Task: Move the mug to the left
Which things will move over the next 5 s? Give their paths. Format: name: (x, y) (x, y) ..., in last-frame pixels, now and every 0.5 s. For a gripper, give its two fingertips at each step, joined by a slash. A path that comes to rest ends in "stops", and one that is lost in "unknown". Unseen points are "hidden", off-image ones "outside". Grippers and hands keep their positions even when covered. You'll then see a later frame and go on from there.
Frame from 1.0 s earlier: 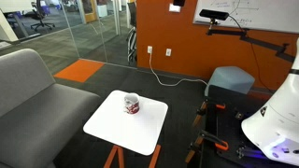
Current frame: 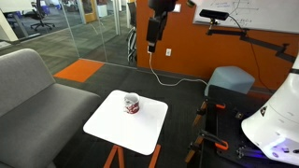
red and white patterned mug: (132, 104) (132, 104) (132, 104) (132, 104) (132, 104) (132, 104) (132, 104) (132, 108) (132, 113) (133, 119) (135, 127)
gripper: (157, 40)/(151, 51) (150, 70)/(142, 79) (147, 72)/(138, 81) (146, 77)/(135, 83) (143, 86)/(132, 90) (142, 94)/(133, 98) (138, 98)/(134, 100) (133, 99)/(132, 100) (134, 106)/(133, 107) (138, 110)/(137, 111) (140, 118)/(139, 119)

